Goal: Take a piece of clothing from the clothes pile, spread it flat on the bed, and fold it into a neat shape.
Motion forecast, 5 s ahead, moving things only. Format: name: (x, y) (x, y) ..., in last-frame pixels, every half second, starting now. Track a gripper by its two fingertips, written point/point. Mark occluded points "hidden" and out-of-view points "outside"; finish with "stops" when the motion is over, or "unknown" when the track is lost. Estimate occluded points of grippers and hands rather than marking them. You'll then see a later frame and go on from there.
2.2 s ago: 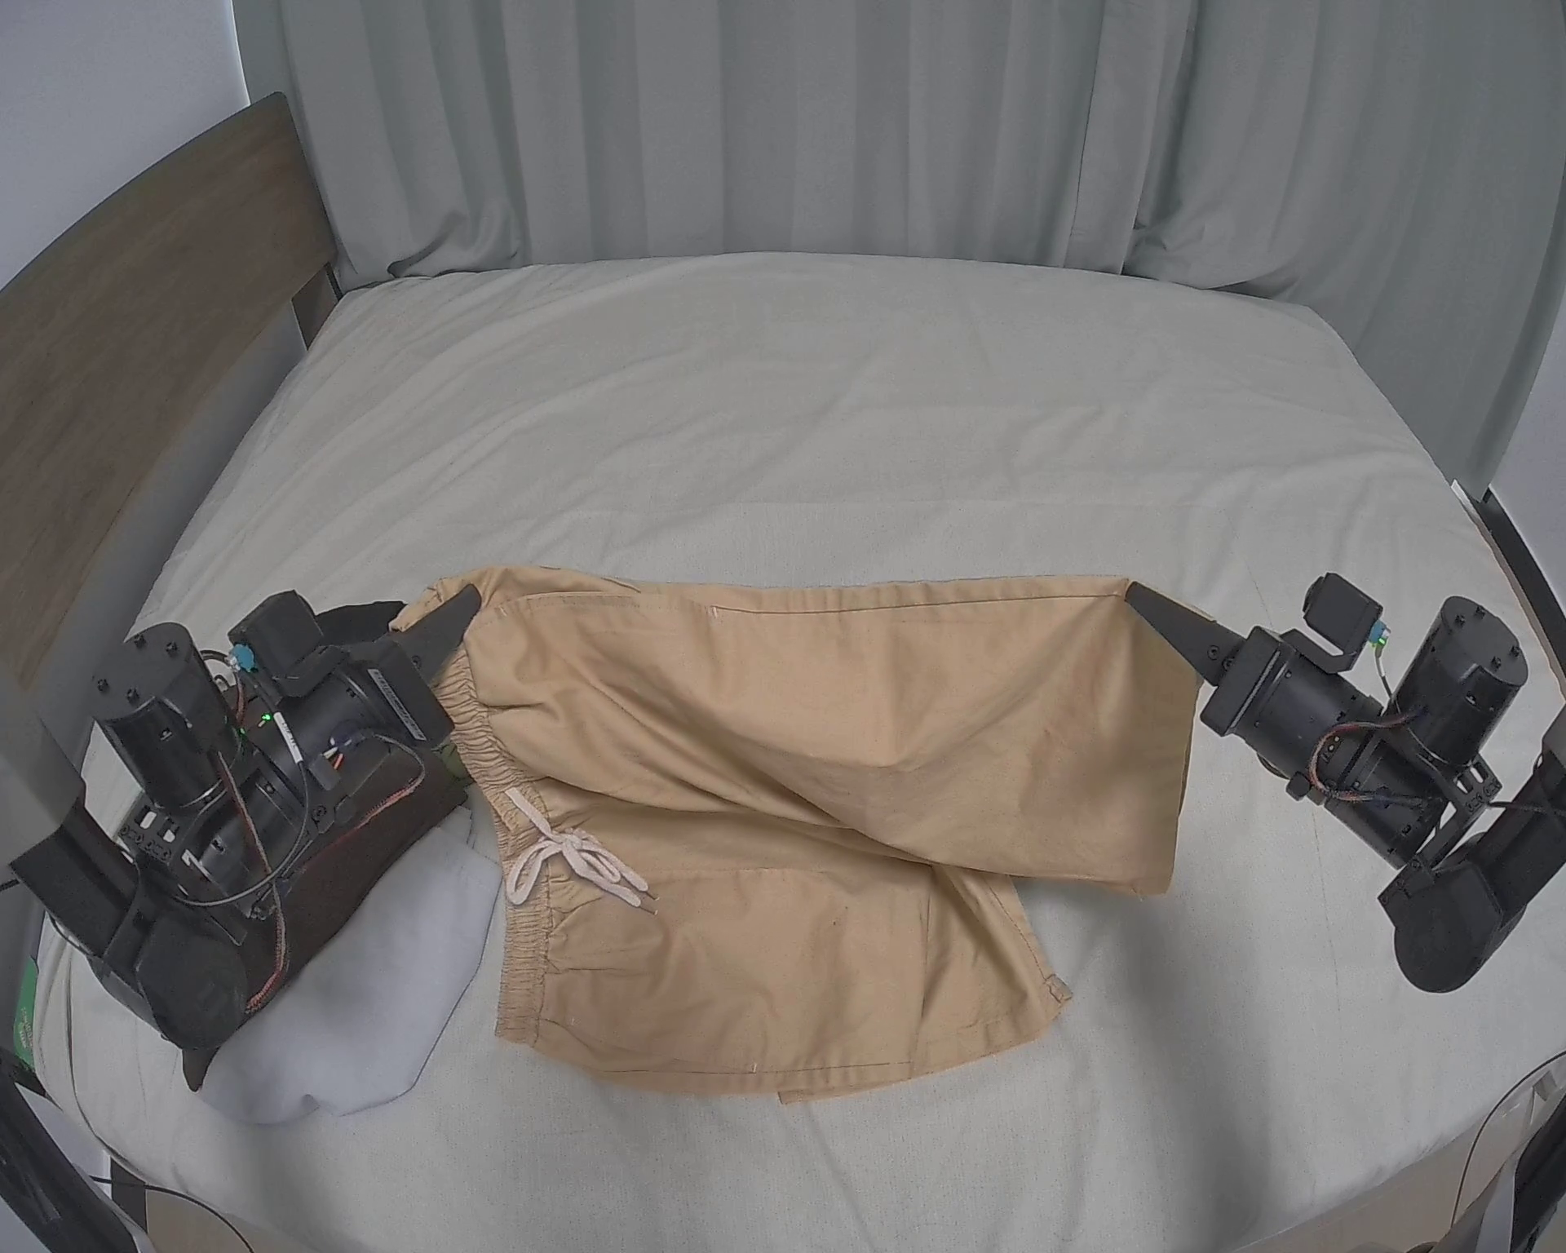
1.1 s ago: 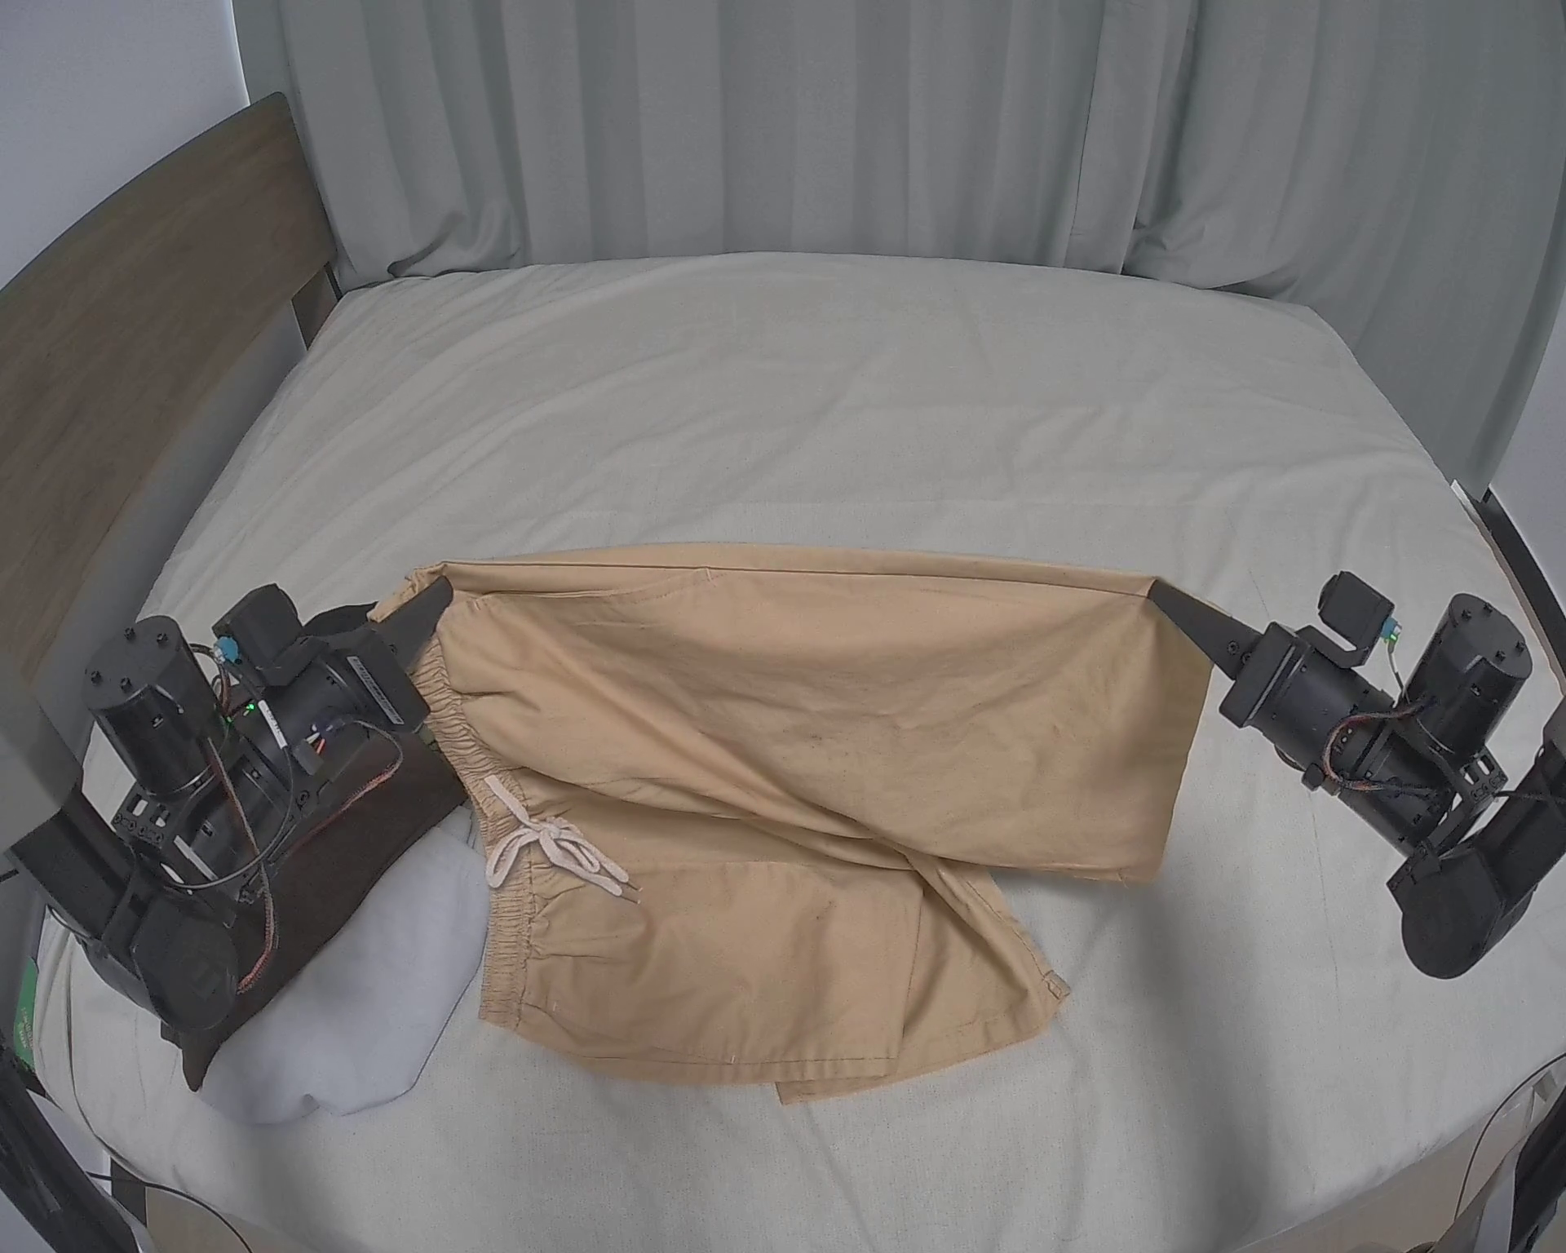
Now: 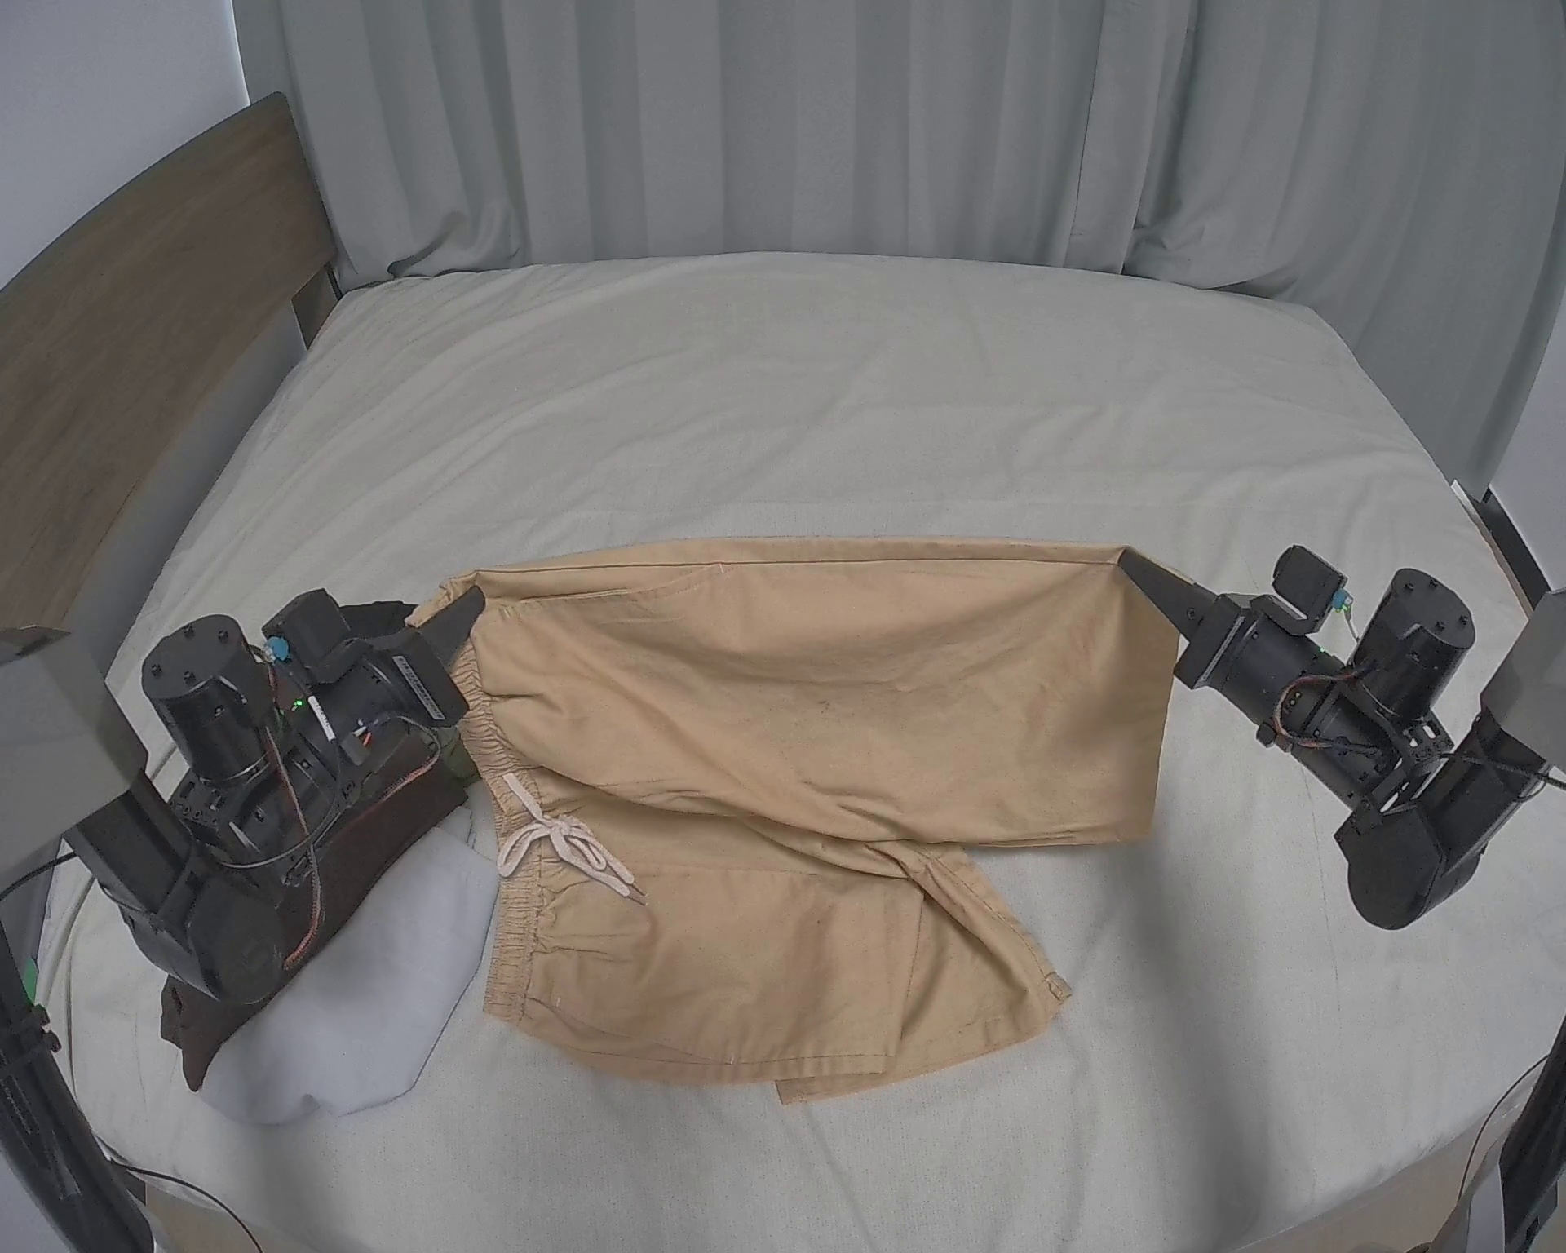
tan drawstring shorts: (793, 783) (793, 783) (795, 785) (795, 784) (792, 787) (788, 796) (777, 822) (771, 839) stops
robot's left gripper: (472, 601)/(477, 600) (489, 598)/(495, 597) (505, 595)/(511, 594) (515, 594)/(521, 593) (527, 598)/(532, 596) (534, 602)/(539, 601) (512, 624)/(591, 597) (488, 707)/(570, 681) (439, 721)/(524, 724) (441, 731)/(534, 774) (451, 758)/(543, 847)
robot's right gripper: (1127, 553)/(1130, 553) (1113, 545)/(1115, 545) (1113, 547)/(1116, 547) (1091, 542)/(1094, 542) (1075, 538)/(1078, 538) (1070, 545)/(1075, 545) (1058, 588)/(1114, 589) (1077, 653)/(1132, 647) (1120, 741)/(1168, 716) (1123, 767)/(1171, 742) (1104, 815)/(1154, 791)

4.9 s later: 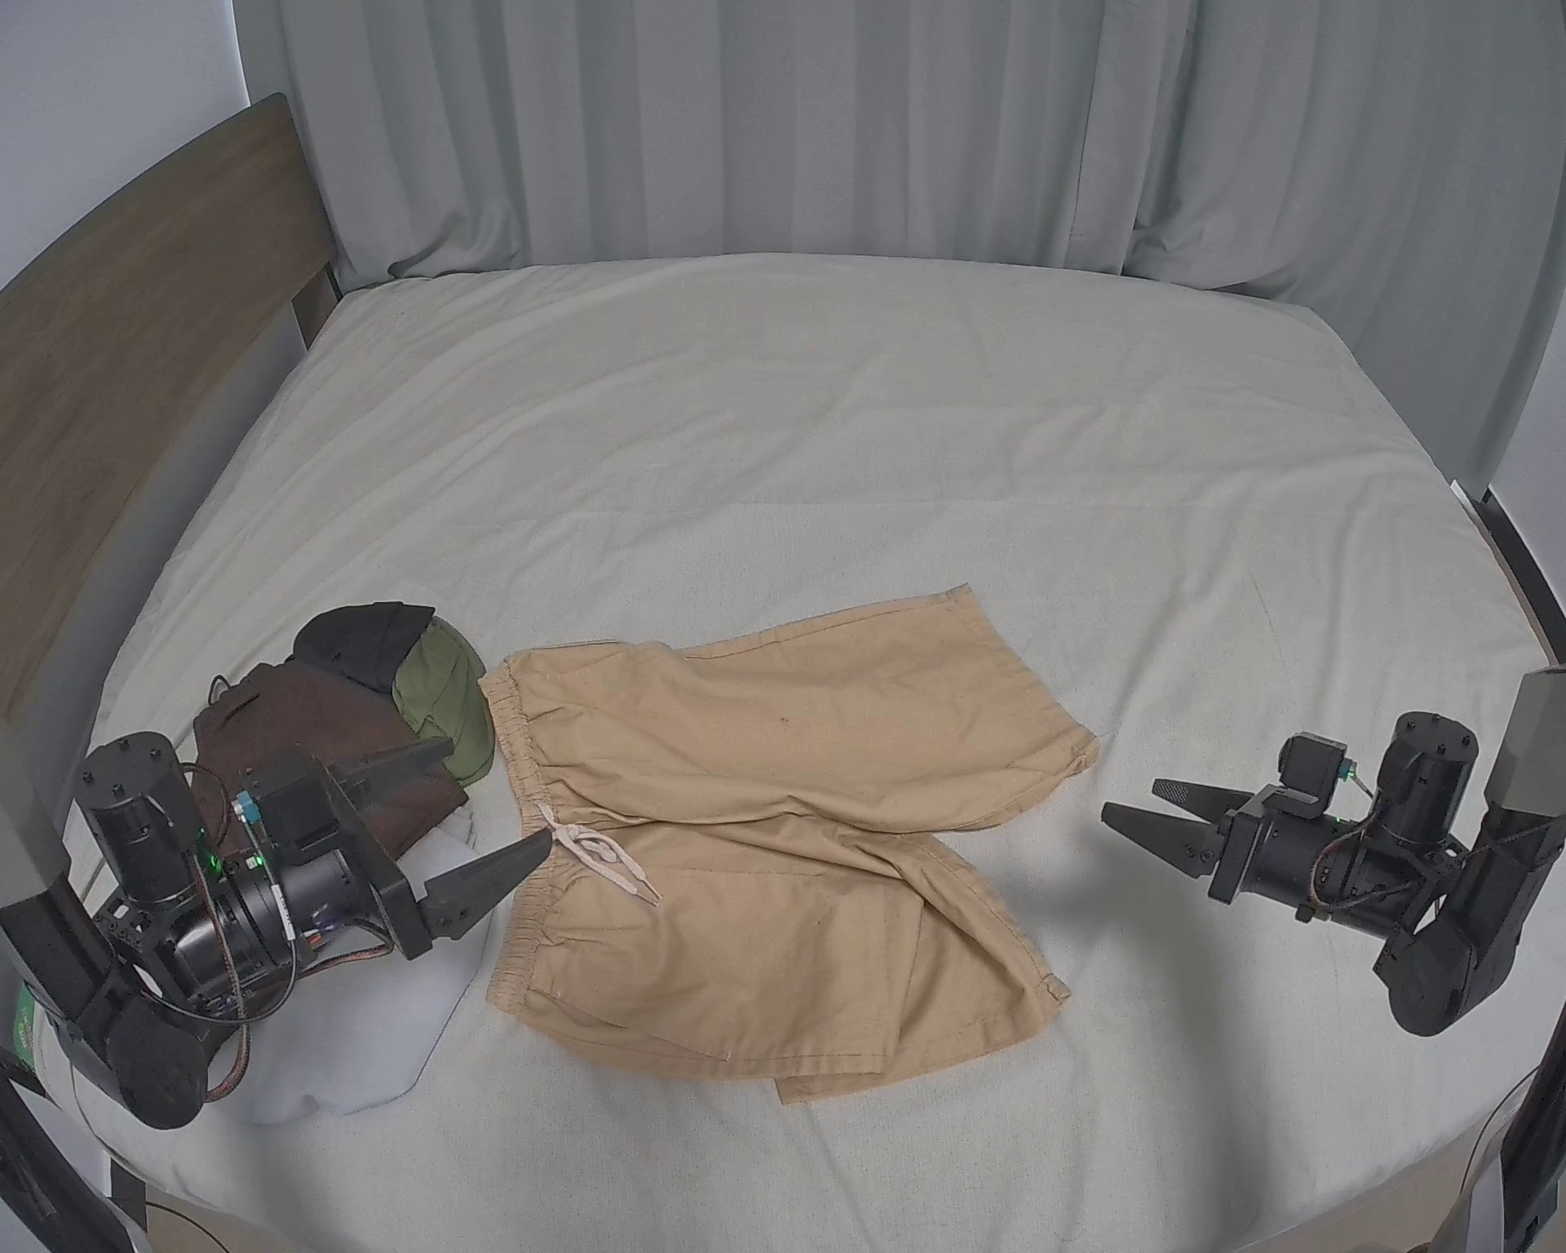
robot's right gripper: (1108, 807)/(1157, 783) (1080, 866)/(1131, 845) (1057, 931)/(1111, 913) (1031, 972)/(1089, 954) (1009, 1002)/(1068, 984) (986, 1005)/(1045, 989) (991, 994)/(1049, 976) (1034, 974)/(1037, 973) (1066, 934)/(1069, 932) (1085, 891)/(1088, 889) (1100, 842)/(1103, 841)

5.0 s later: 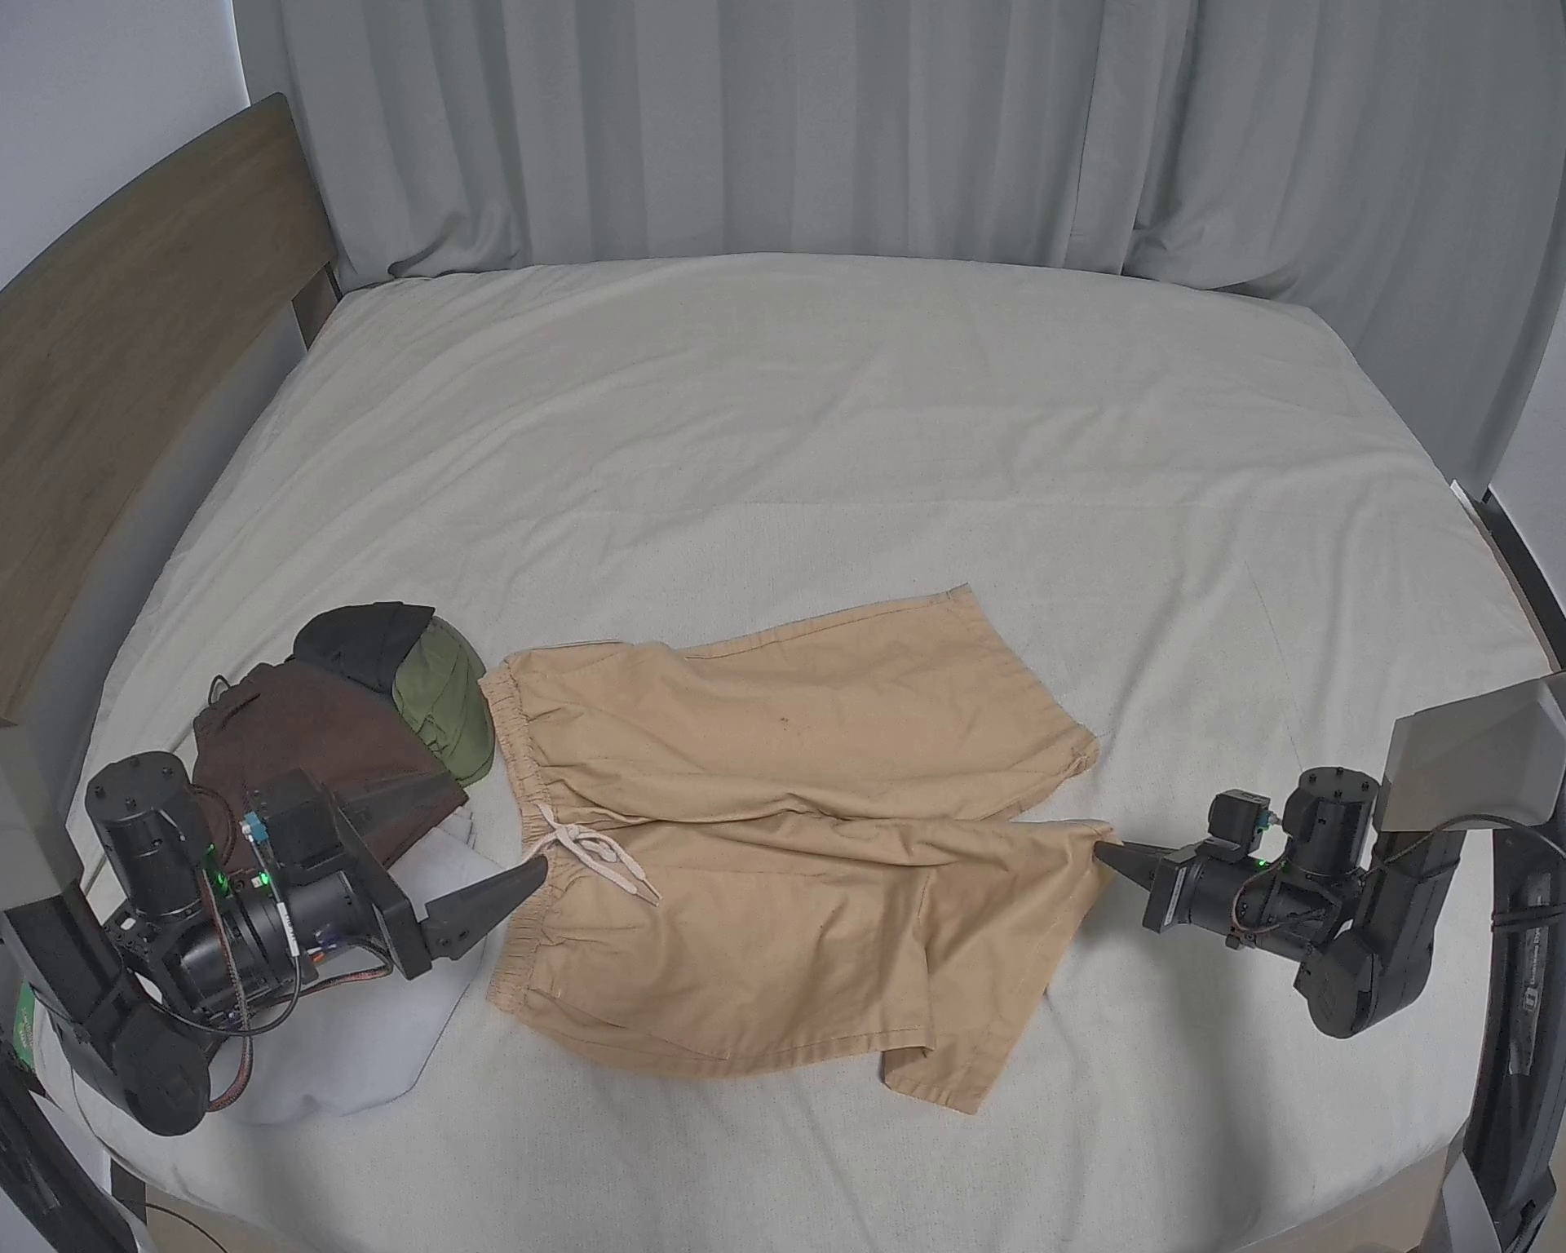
robot's left gripper: (451, 781)/(541, 866) (451, 783)/(542, 868) (456, 791)/(546, 876) (458, 795)/(548, 880) (462, 803)/(551, 888) (466, 858)/(550, 915) (460, 905)/(538, 937) (458, 944)/(534, 967) (470, 973)/(545, 991) (479, 992)/(550, 995) (490, 994)/(556, 979)
robot's right gripper: (1100, 842)/(1103, 841) (1095, 801)/(1099, 800) (1090, 769)/(1094, 768) (1057, 783)/(1125, 768) (1055, 829)/(1120, 802) (1061, 858)/(1121, 823) stops

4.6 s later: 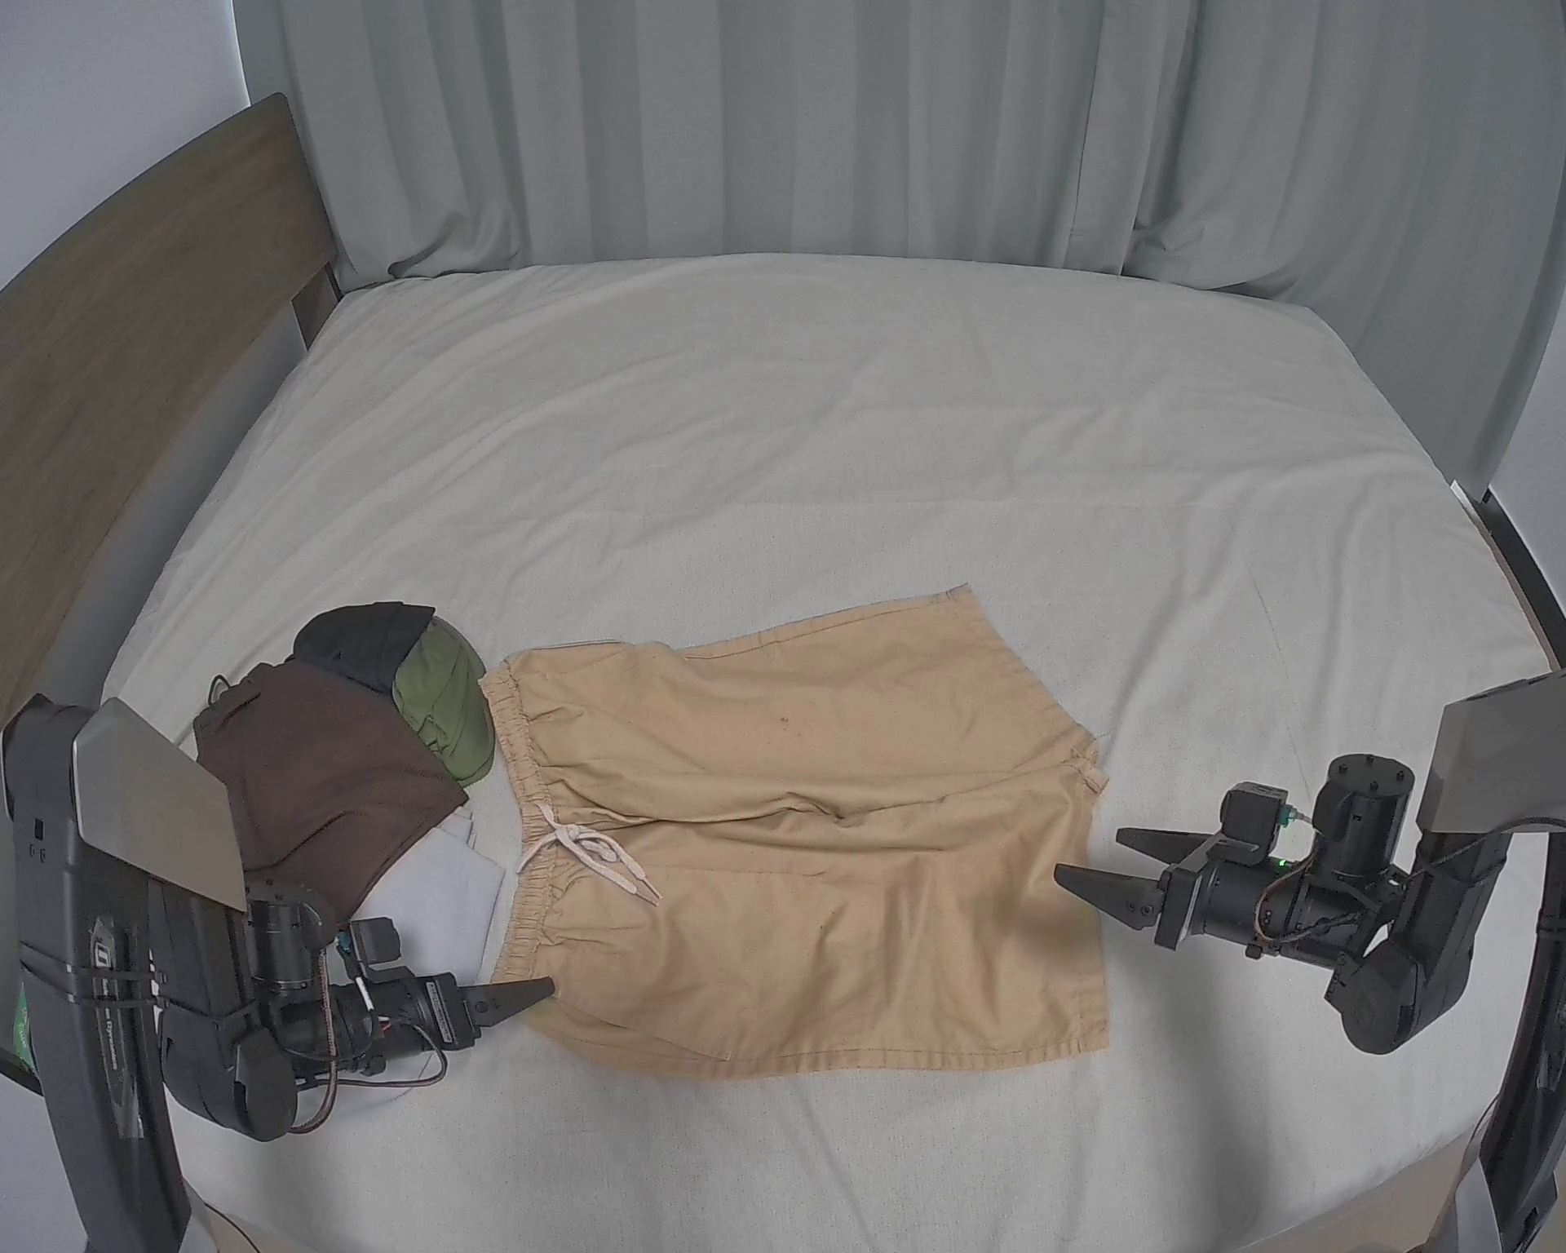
tan drawstring shorts: (800, 847) (800, 847) (800, 847) (800, 847) (800, 847) (800, 847) (800, 847) (800, 847) (806, 859) (811, 875) (816, 886)
robot's left gripper: (482, 993)/(551, 989) (493, 995)/(558, 980) (508, 992)/(557, 982) (529, 988)/(535, 987) (530, 990)/(536, 988) (530, 990)/(536, 990) (531, 991)/(536, 990) (530, 991)/(536, 990) (528, 1019)/(534, 1019) (520, 1061)/(525, 1062) (518, 1080)/(523, 1081)
robot's right gripper: (1060, 866)/(1120, 830) (1059, 870)/(1120, 835) (1060, 870)/(1121, 835) (1064, 897)/(1124, 863) (1071, 976)/(1130, 946) (1058, 1012)/(1118, 984) (1037, 1029)/(1096, 1001) (1065, 1018)/(1068, 1016) (1091, 1024)/(1094, 1023) (1113, 1050)/(1116, 1049) (1123, 1057)/(1126, 1056)

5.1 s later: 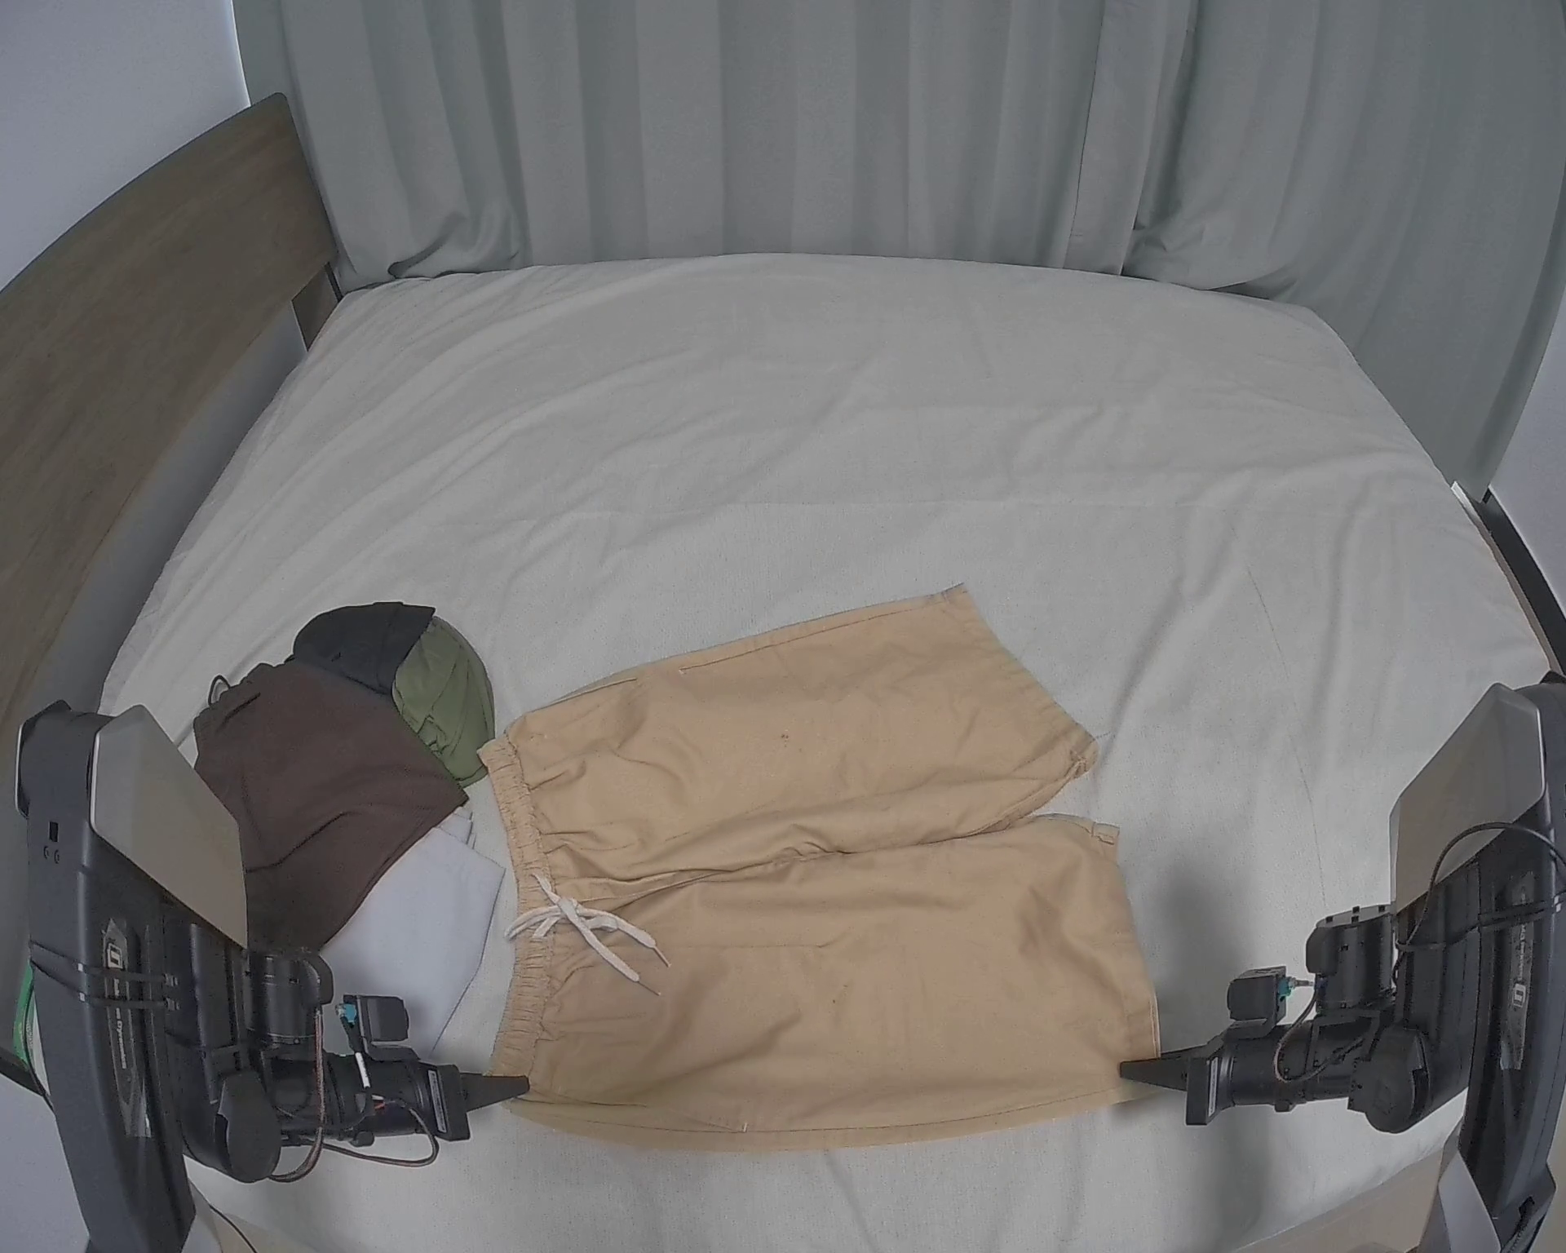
tan drawstring shorts: (817, 888) (819, 892) (816, 885) (812, 874) (805, 857) (803, 847) (803, 827) (805, 807) (806, 793) (811, 781) (814, 769)
robot's left gripper: (518, 1087)/(523, 1088) (516, 1102)/(521, 1104) (519, 1098)/(525, 1100) (517, 1032)/(522, 1033) (515, 1000)/(520, 1001) (519, 980)/(524, 981) (515, 960)/(520, 961) (511, 939)/(516, 939) (506, 927)/(511, 927) (497, 894)/(502, 893) (488, 864)/(493, 863)
robot's right gripper: (1126, 1064)/(1129, 1062) (1135, 1076)/(1138, 1074) (1132, 1074)/(1135, 1071) (1131, 1008)/(1134, 1006) (1133, 946)/(1135, 944) (1139, 921)/(1141, 920) (1145, 884)/(1147, 883) (1138, 845)/(1140, 843) (1127, 787)/(1129, 785) (1124, 719)/(1127, 718) (1115, 664)/(1117, 663)

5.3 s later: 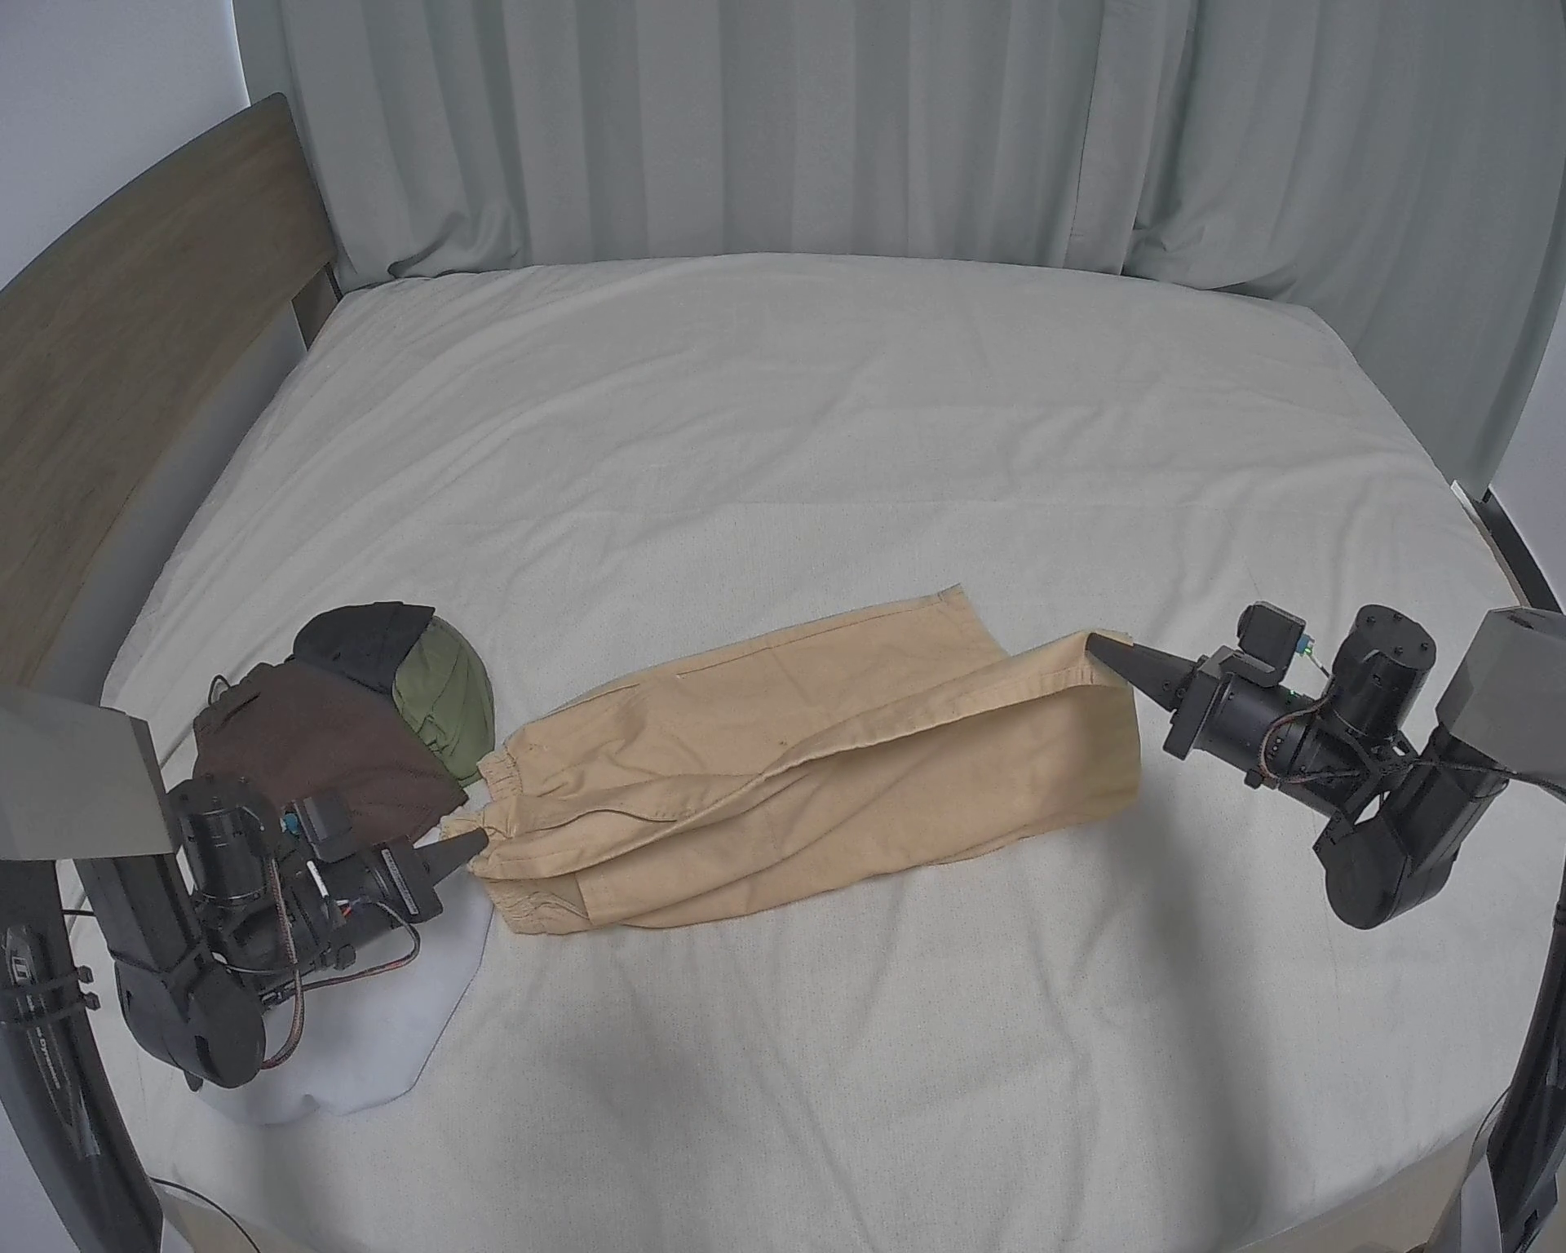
robot's left gripper: (477, 841)/(482, 839) (466, 806)/(471, 804) (479, 795)/(484, 793) (482, 782)/(487, 778) (489, 793)/(494, 790) (462, 799)/(516, 763) (446, 764)/(505, 717) (465, 729)/(526, 680) (479, 708)/(553, 676) (474, 710)/(565, 712) (465, 716)/(566, 745)
robot's right gripper: (1092, 637)/(1095, 636) (1075, 592)/(1077, 592) (1067, 582)/(1070, 581) (1044, 570)/(1047, 570) (1033, 575)/(1036, 575) (1006, 596)/(1051, 590) (995, 632)/(1044, 624) (976, 707)/(1030, 701) (957, 763)/(1014, 755) (947, 815)/(1007, 804) (941, 857)/(1005, 845)

